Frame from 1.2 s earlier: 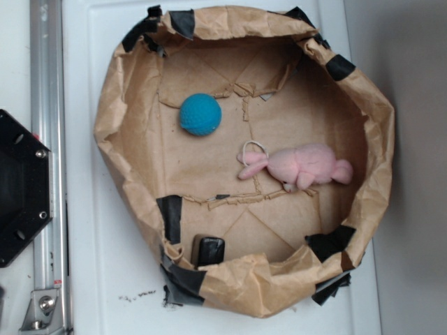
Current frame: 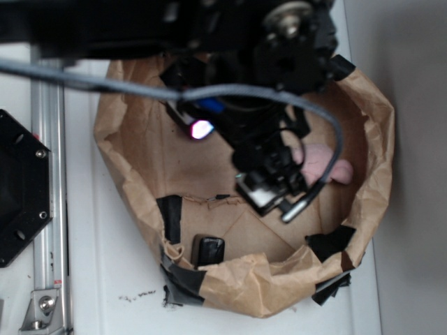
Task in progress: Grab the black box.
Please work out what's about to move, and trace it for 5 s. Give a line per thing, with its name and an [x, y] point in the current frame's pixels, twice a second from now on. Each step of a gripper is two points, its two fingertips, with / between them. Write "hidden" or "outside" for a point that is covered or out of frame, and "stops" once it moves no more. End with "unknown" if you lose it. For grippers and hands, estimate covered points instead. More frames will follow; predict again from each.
black box: [209, 253] [209, 253] [209, 253] [203, 258] [195, 261] [187, 260] [184, 258] hidden hidden [193, 246] [193, 246]
black robot gripper: [200, 131]/[244, 183] [214, 151]/[260, 177] [201, 198]/[246, 223] [206, 220]/[252, 241] [195, 236]/[240, 256] [176, 235]/[219, 257] [172, 235]/[217, 255] [176, 242]/[221, 260] [175, 233]/[217, 251] [172, 208]/[206, 229] [175, 197]/[201, 224]

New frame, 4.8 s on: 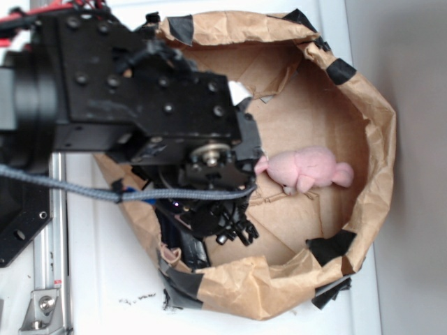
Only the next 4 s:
black box: [193, 246] [193, 246] [193, 246] [193, 246] [191, 244] [188, 246] [184, 248] hidden hidden
black robot gripper: [173, 201]/[205, 224] [176, 191]/[197, 226] [172, 181]/[195, 231] [167, 196]/[201, 238] [165, 228]/[215, 251] [167, 235]/[206, 252] [170, 241]/[197, 254] [177, 206]/[201, 221] [183, 174]/[198, 198]

